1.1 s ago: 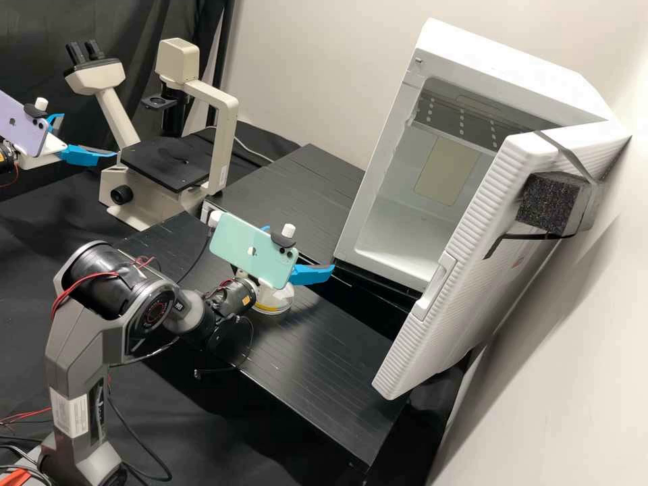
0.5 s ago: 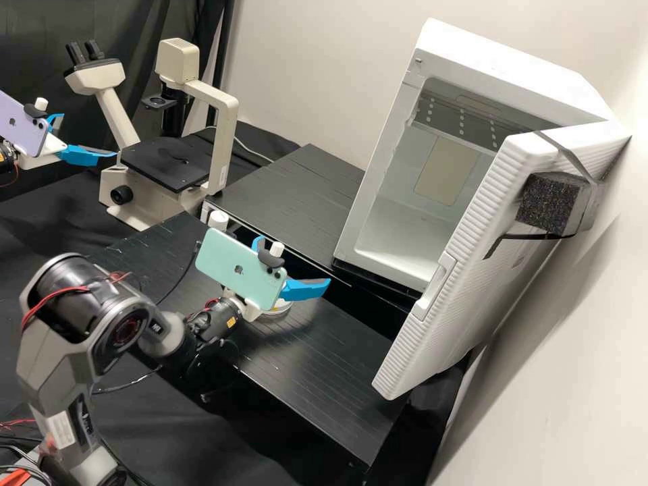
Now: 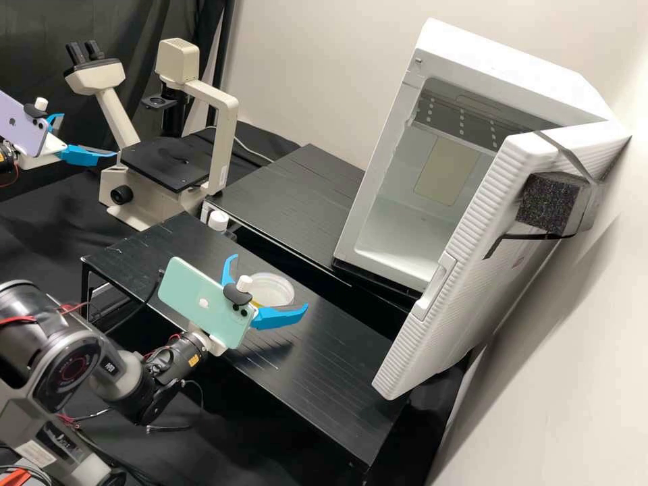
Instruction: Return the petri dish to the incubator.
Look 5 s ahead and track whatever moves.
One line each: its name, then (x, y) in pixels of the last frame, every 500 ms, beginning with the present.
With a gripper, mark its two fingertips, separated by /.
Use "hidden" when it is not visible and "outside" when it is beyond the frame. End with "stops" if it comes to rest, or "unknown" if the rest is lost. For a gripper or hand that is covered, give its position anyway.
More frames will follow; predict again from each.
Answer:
clear petri dish with yellow contents: (269, 294) (269, 294) (269, 293) (269, 292) (269, 290) (276, 290) (323, 285) (408, 261) (427, 252) stops
robot's right gripper: (301, 308)/(237, 262) (290, 321)/(226, 278) (286, 311)/(244, 284) (288, 310)/(246, 283) (288, 310)/(246, 283) (289, 310)/(247, 283) (350, 301)/(309, 271) (436, 270)/(396, 239) (458, 261)/(420, 230) stops

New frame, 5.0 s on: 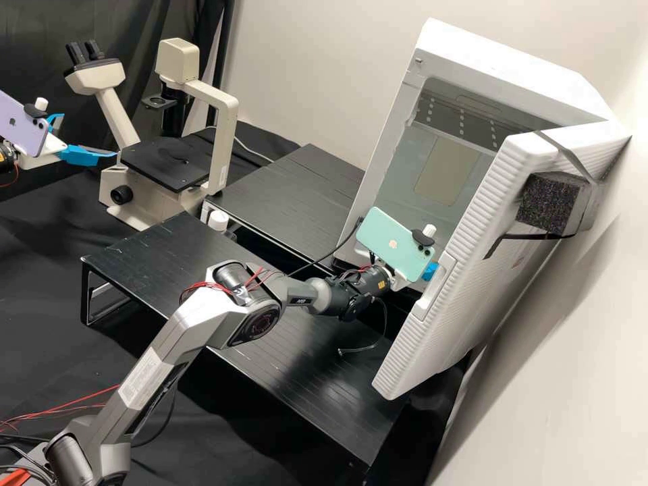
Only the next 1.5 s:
robot's right gripper: (455, 264)/(419, 235) (462, 272)/(408, 229) (450, 273)/(395, 228) (437, 287)/(379, 232)

